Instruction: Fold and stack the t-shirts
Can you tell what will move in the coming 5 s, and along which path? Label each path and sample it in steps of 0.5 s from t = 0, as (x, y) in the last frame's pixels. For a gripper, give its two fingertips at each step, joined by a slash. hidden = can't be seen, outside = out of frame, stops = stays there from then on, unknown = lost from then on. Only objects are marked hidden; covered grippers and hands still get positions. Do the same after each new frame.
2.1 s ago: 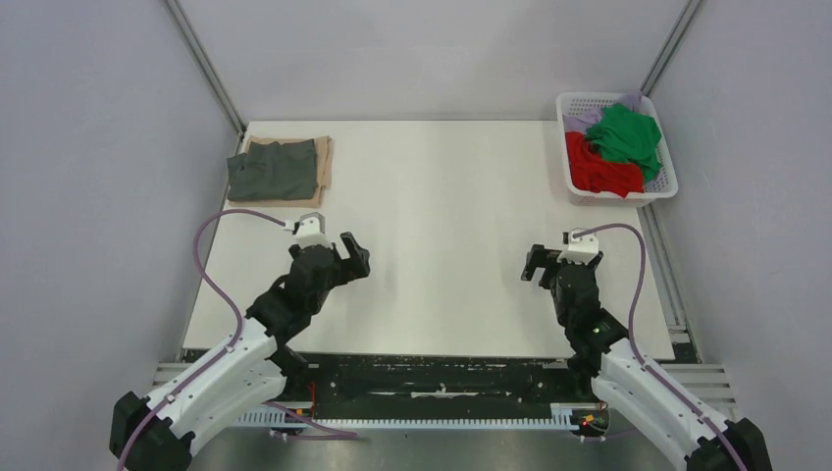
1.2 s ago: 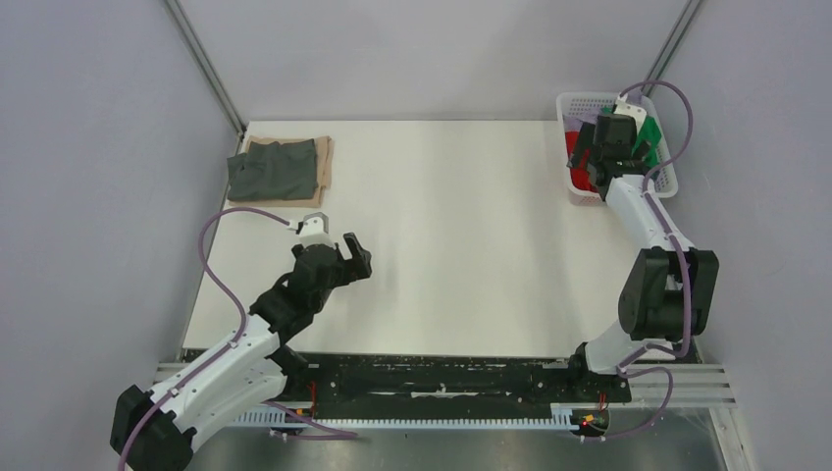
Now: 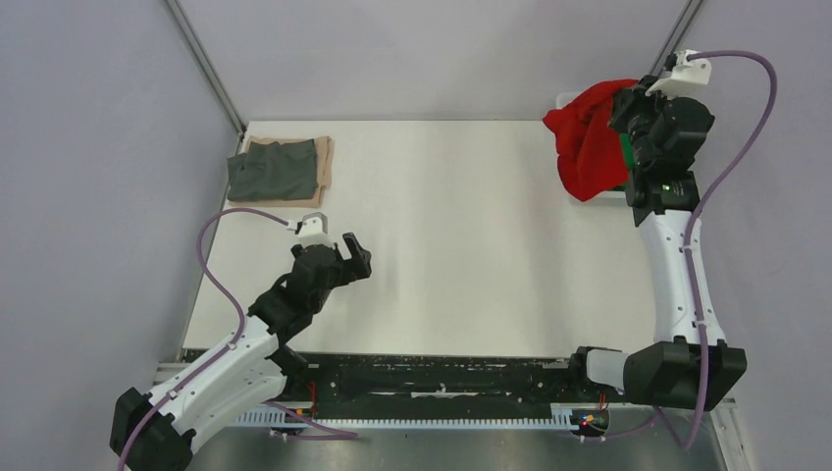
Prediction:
red t-shirt: (591, 138) (496, 157) (412, 207) (453, 235) (454, 235) (454, 235) (456, 234) (458, 232) (457, 230) (439, 224) (395, 210)
robot's left gripper: (334, 260)/(368, 252) (334, 260)/(368, 252) (320, 261)/(352, 250) (323, 277)/(356, 263) (343, 276)/(373, 263) (360, 263)/(371, 259) (362, 250)/(362, 250) (358, 236)/(358, 236) (357, 228)/(357, 228) (333, 206)/(333, 206) (244, 149)/(244, 149)
robot's right gripper: (619, 89)/(620, 90) (496, 87)/(496, 86) (481, 130)/(483, 129) (521, 208)/(561, 206) (519, 248)/(557, 249) (515, 262)/(552, 260) (469, 296)/(499, 275) (423, 296)/(441, 276) (427, 278)/(430, 275) (486, 237)/(486, 237) (557, 150)/(557, 150)

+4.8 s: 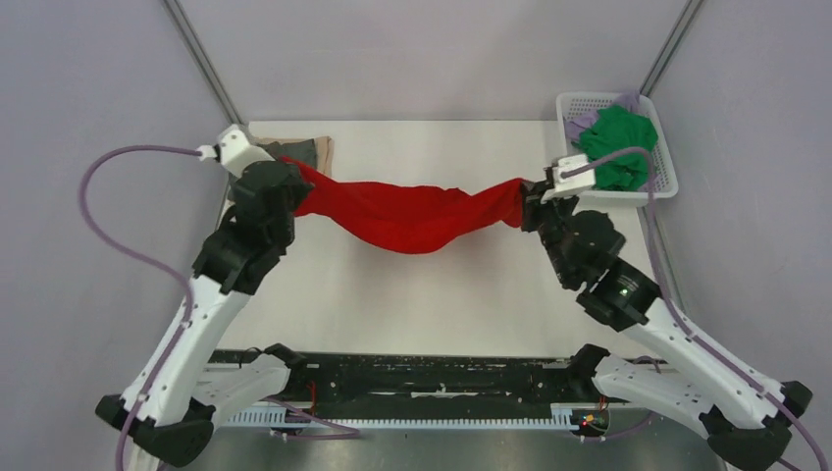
red t-shirt: (407, 212) (371, 206) (382, 257) (410, 275) (411, 276) (411, 276) (411, 276) (410, 275) (408, 272) (406, 247) (406, 232)
robot's left gripper: (293, 165)/(293, 165) (147, 150)/(147, 150) (266, 116)/(266, 116) (310, 180)/(343, 168) (350, 243)/(384, 233) (353, 266)/(385, 257) (347, 266)/(380, 257) (344, 267)/(378, 257) (345, 259)/(378, 249) (358, 194)/(387, 182) (355, 190)/(389, 179)
robot's right gripper: (522, 181)/(523, 181) (604, 122)/(605, 122) (552, 195)/(553, 195) (526, 227)/(565, 227) (466, 283)/(490, 267) (474, 295)/(488, 283) (475, 292)/(488, 281) (474, 288)/(485, 281) (476, 277)/(484, 273) (454, 241)/(466, 237) (476, 219)/(512, 211)

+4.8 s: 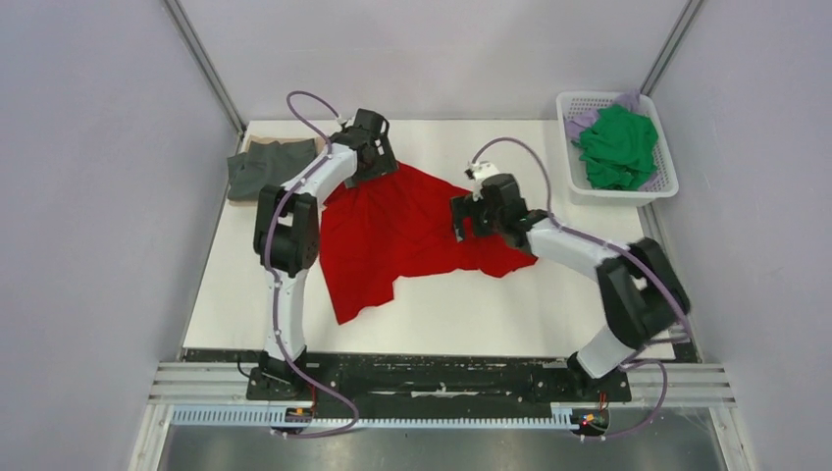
red t-shirt: (406, 234) (407, 229) (405, 226) (403, 225) (409, 229) (417, 233) (419, 234) (419, 234) (412, 219) (399, 210) (403, 242)
robot's left gripper: (360, 184)/(391, 173) (326, 278)/(361, 264) (331, 322)/(357, 308) (355, 298)/(355, 298) (346, 289)/(346, 289) (337, 282)/(337, 282) (337, 280)/(337, 280) (335, 281)/(335, 281) (332, 258)/(332, 258) (246, 160)/(246, 160) (96, 146)/(96, 146)
robot's right gripper: (454, 228)/(486, 217) (517, 259)/(555, 262) (519, 276)/(556, 280) (502, 238)/(539, 242) (526, 260)/(563, 266) (559, 274)/(600, 283) (540, 282)/(575, 288) (539, 283)/(560, 287) (546, 275)/(546, 275) (597, 169)/(598, 169) (716, 165)/(717, 165)

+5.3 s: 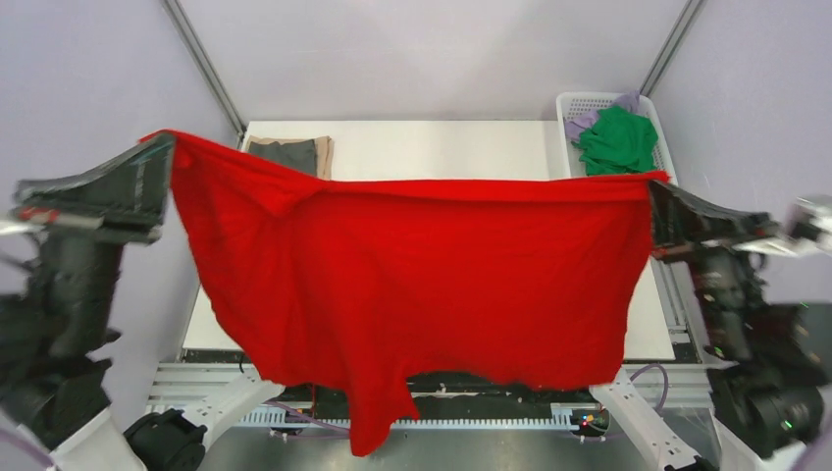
red t-shirt: (412, 273) (430, 281) (429, 282) (429, 282) (429, 282) (429, 280) (428, 276) stops
robot's left gripper: (174, 124)/(174, 124) (351, 141)/(354, 140) (350, 153)/(383, 147) (372, 195)/(401, 185) (380, 194)/(408, 183) (385, 183)/(413, 172) (398, 153)/(423, 141) (369, 182)/(397, 169) (358, 215)/(387, 203) (355, 225)/(385, 214) (352, 226)/(381, 214)
robot's right gripper: (655, 173)/(656, 173) (552, 236)/(557, 237) (522, 204)/(558, 211) (501, 227)/(534, 231) (507, 212)/(540, 219) (512, 208)/(546, 214) (511, 231)/(545, 235) (500, 235)/(533, 237) (514, 195)/(547, 202) (480, 208)/(512, 207) (499, 216)/(532, 217)

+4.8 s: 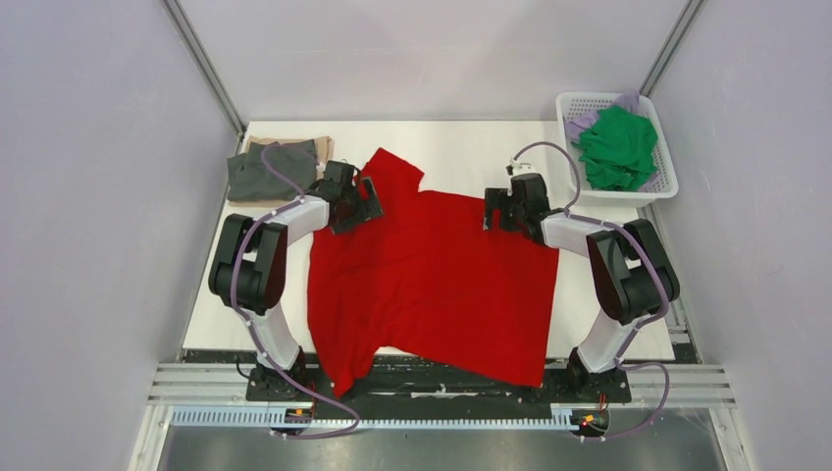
red t-shirt: (428, 273) (429, 272) (429, 272) (429, 272) (429, 258) (433, 235) stops
robot's left gripper: (352, 227)/(381, 214) (351, 226)/(380, 213) (354, 224)/(384, 212) (355, 218)/(387, 211) (357, 204)/(389, 198) (356, 184)/(386, 176) (358, 184)/(389, 176) (366, 232)/(402, 229) (353, 331)/(390, 332) (354, 346)/(379, 347) (374, 338)/(374, 338)
robot's right gripper: (487, 220)/(519, 220) (517, 198)/(551, 200) (495, 229)/(530, 224) (514, 249)/(549, 248) (508, 218)/(542, 217) (505, 184)/(538, 184) (512, 188)/(547, 188) (524, 234)/(562, 234) (531, 238)/(570, 239) (534, 236)/(573, 238) (545, 244)/(584, 253)

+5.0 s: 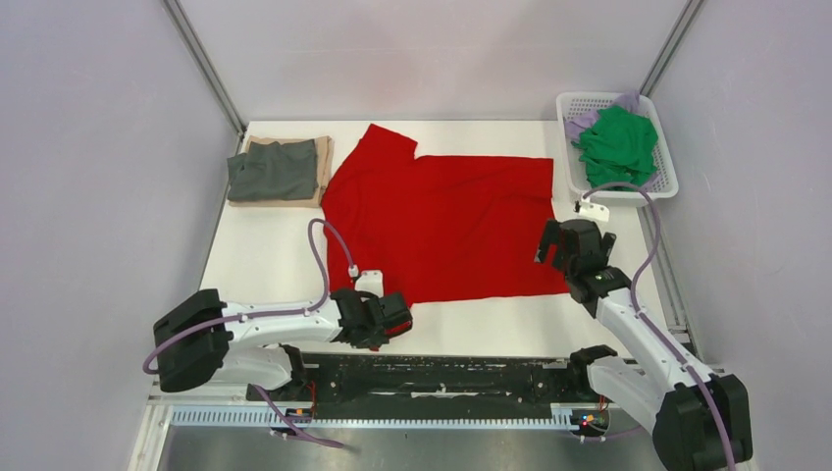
robot's left gripper: (373, 338)/(373, 338) (358, 343)/(358, 343) (357, 344)/(357, 344) (354, 346)/(354, 346) (345, 358)/(345, 358) (364, 340)/(364, 340) (371, 289)/(371, 289) (367, 248)/(367, 248) (366, 226)/(366, 226) (353, 203)/(383, 207) (339, 222)/(375, 218)
robot's right gripper: (546, 247)/(585, 257) (559, 286)/(587, 297) (557, 290)/(579, 298) (561, 293)/(563, 294) (566, 311)/(566, 312) (565, 304)/(565, 305) (557, 272)/(558, 272) (561, 248)/(562, 248) (560, 244)/(560, 244) (554, 229)/(569, 235) (533, 224)/(568, 236)

